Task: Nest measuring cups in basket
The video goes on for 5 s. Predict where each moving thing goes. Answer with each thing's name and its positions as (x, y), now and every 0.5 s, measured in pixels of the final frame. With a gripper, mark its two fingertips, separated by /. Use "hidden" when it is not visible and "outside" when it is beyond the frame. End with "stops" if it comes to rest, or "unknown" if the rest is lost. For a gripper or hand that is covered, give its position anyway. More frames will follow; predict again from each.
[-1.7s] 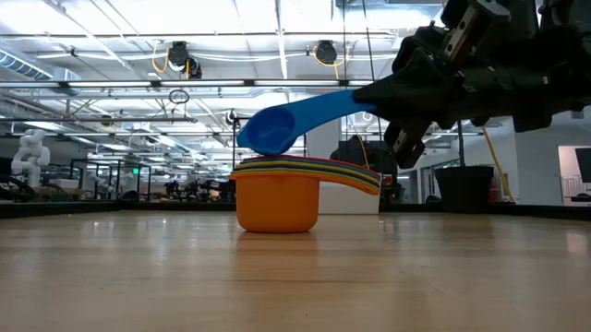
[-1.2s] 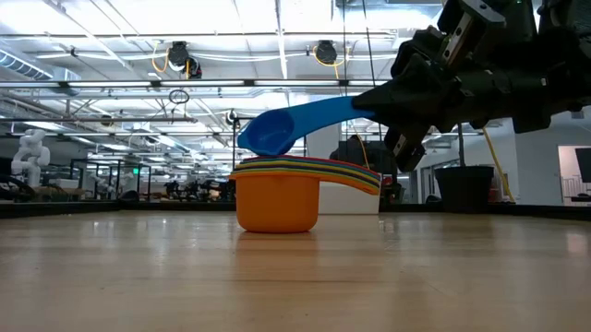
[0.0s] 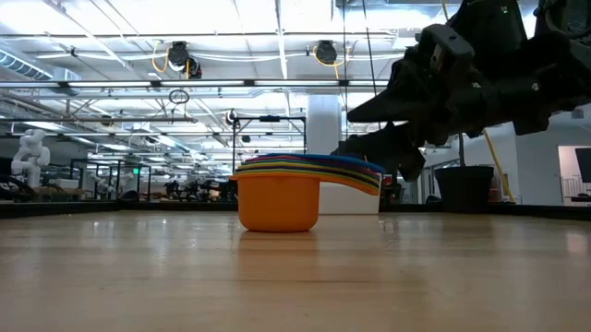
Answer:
robot's right gripper: (346, 123)/(345, 149) (349, 102)/(347, 124) (351, 131)/(347, 141) (346, 179)/(344, 176) (354, 181)/(346, 181) (352, 181)/(347, 181) (352, 181)/(346, 181) (365, 166)/(358, 168) (367, 167)/(360, 170) (368, 168)/(360, 170) (364, 151)/(358, 153)

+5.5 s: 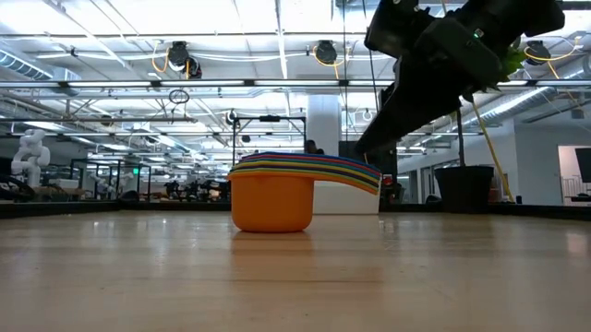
small blue measuring cup: (298, 163) (298, 163) (299, 163) (300, 161) (298, 161) (295, 160) (288, 146) (292, 108) (315, 104) (322, 130) (326, 160)
multicolored measuring cup stack with orange outer cup: (284, 191) (284, 191) (284, 190) (286, 189) (284, 190) (281, 189) (275, 175) (281, 132) (306, 120) (315, 145) (320, 175)
robot's left gripper: outside outside outside outside outside outside outside outside (230, 22)/(234, 16) (235, 47)/(241, 44) (238, 48)/(244, 45)
robot's right gripper: (362, 146)/(358, 152) (343, 184)/(342, 181) (347, 198)/(343, 193) (353, 194)/(349, 192) (352, 194)/(347, 189) (354, 195)/(349, 192) (338, 183)/(334, 180) (339, 142)/(336, 139) (344, 117)/(344, 114) (351, 139)/(351, 136) (345, 172)/(345, 168)

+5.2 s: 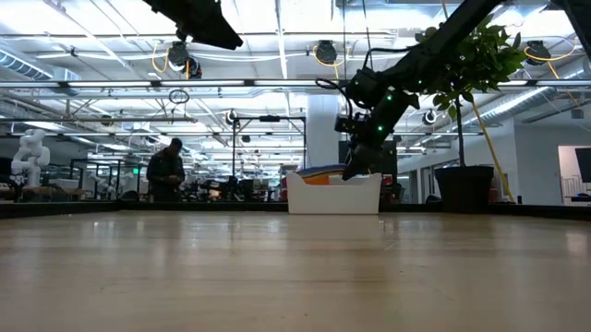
robot's left gripper: (238, 48)/(243, 46) (238, 48)/(243, 46) (237, 49)/(243, 47) (240, 48)/(245, 44) (240, 46)/(246, 42) (245, 34)/(249, 27) (237, 11)/outside outside (240, 72)/(242, 65) (221, 64)/(223, 58) (205, 66)/(206, 60)
robot's right gripper: (345, 178)/(345, 175) (350, 184)/(349, 180) (351, 185)/(349, 180) (348, 177)/(348, 170) (345, 147)/(345, 143) (350, 118)/(352, 119) (375, 104)/(375, 104) (407, 84)/(407, 84) (420, 105)/(420, 105) (422, 111)/(422, 111) (425, 117)/(425, 117)

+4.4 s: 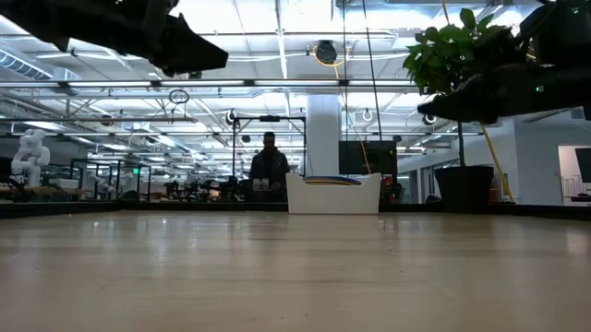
robot's left gripper: (229, 64)/(231, 58) (206, 63)/(207, 56) (204, 77)/(204, 69) (203, 75)/(202, 65) (202, 71)/(200, 61) (202, 70)/(200, 61) (203, 67)/(201, 57) (193, 61)/(192, 58) (178, 83)/(177, 83) (164, 130)/(164, 130) (163, 123)/(163, 123)
robot's right gripper: (422, 111)/(422, 111) (424, 116)/(424, 116) (436, 123)/(436, 123) (473, 96)/(473, 96) (490, 55)/(490, 55) (480, 68)/(480, 68) (478, 85)/(478, 85) stops

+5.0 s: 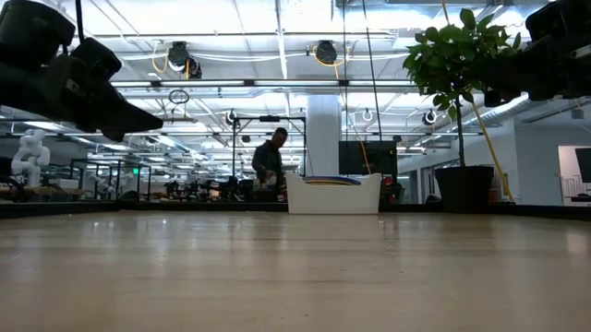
robot's left gripper: (163, 123)/(163, 123) (163, 82)/(163, 82) (154, 86)/(154, 86) (147, 91)/(147, 91) (143, 88)/(142, 87) stops

